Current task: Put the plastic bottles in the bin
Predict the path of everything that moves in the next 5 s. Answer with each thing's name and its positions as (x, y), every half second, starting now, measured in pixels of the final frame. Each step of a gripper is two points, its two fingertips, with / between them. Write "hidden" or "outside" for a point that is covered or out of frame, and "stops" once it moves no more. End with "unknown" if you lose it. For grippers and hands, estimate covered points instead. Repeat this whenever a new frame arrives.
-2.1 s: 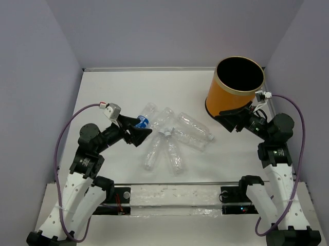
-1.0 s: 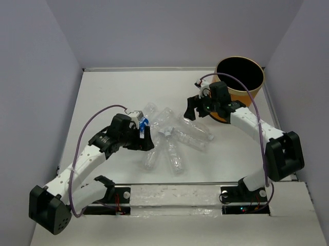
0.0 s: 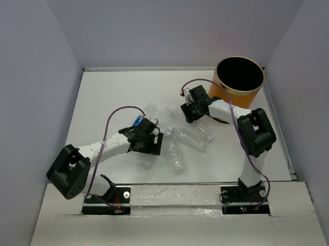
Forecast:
clear plastic bottle: (199, 127) (210, 84) (243, 57) (230, 78) (248, 88) hidden hidden hidden hidden hidden hidden
clear plastic bottle: (152, 150) (151, 149) (154, 140) (173, 102) (218, 57) (236, 62) (244, 78) (231, 82) stops
clear plastic bottle: (189, 139) (189, 139) (189, 139) (189, 139) (189, 139) (189, 139) (189, 139) (189, 139) (189, 139) (190, 140) (200, 139)
robot's left gripper: (145, 151)/(160, 153) (148, 150)/(159, 152) (148, 142)/(159, 144) (167, 108)/(178, 110) (215, 61)/(226, 63) (232, 56)/(242, 58) (231, 61)/(246, 66) (169, 103)/(185, 106) (155, 143)/(171, 142) (158, 145)/(174, 144) (163, 145)/(176, 145)
robot's right gripper: (187, 121)/(194, 117) (200, 72)/(211, 68) (239, 43)/(251, 44) (234, 64)/(243, 65) (224, 119)/(224, 119) (221, 129)/(221, 129) (216, 128)/(217, 128) (191, 131)/(199, 127) (182, 132)/(194, 126) (180, 135)/(188, 130) (190, 134)/(196, 131)

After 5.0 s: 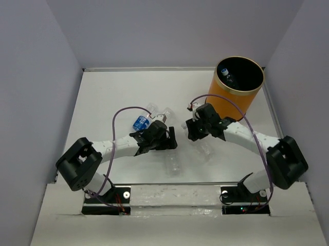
clear plastic bottle: (231, 82) (231, 82) (231, 82) (229, 89) stops
clear plastic bottle: (199, 142) (213, 99) (244, 57) (243, 84) (246, 90) stops
clear plastic bottle: (172, 155) (171, 154) (173, 148) (173, 142) (180, 121) (213, 60) (230, 66) (233, 76) stops
robot's left gripper: (162, 145)/(177, 145) (166, 144)/(177, 144) (168, 138)/(178, 138) (166, 130)/(177, 131) (173, 110)/(184, 111) (200, 50)/(213, 48) (219, 50)/(235, 50) (194, 63)/(213, 67) (127, 120)/(145, 118) (131, 123)/(147, 119) (133, 122)/(149, 118)
robot's right gripper: (189, 137)/(195, 134) (207, 88)/(216, 86) (248, 41)/(257, 43) (248, 54)/(261, 57) (230, 111)/(230, 111) (221, 131)/(221, 131) (218, 135)/(218, 135) (215, 133)/(217, 133) (183, 138)/(192, 137) (164, 118)/(175, 122) (157, 113)/(168, 119)

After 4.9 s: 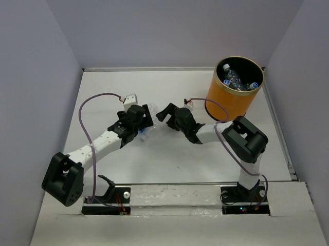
clear plastic bottle: (229, 91) (229, 91) hidden (229, 91) (229, 91) (229, 90) (226, 85) hidden (227, 89) stops
clear plastic bottle: (158, 124) (167, 125) (194, 92) (233, 72) (245, 82) (250, 81) (240, 87) hidden (240, 88) hidden (240, 88)
plastic bottle with blue label: (144, 120) (145, 121) (146, 121) (147, 121) (159, 113) (176, 111) (182, 115) (202, 89) (233, 63) hidden (243, 77)
robot's left gripper: (133, 122)/(149, 118) (133, 118)/(149, 114) (138, 119)/(154, 116) (142, 121)/(154, 119) (153, 114)/(165, 113) (171, 109)/(181, 113) (180, 114)/(189, 119) (177, 114)/(188, 120) (141, 115)/(157, 121) (129, 117)/(146, 121) (124, 115)/(142, 117)
robot's right gripper: (157, 114)/(168, 120) (168, 114)/(172, 116) (189, 88)/(194, 88) (264, 41)/(271, 44) (245, 56)/(264, 62) (193, 104)/(203, 99) (183, 111)/(188, 105) (188, 98)/(192, 96) (254, 32)/(264, 34) (246, 59)/(259, 60) (236, 60)/(257, 62)

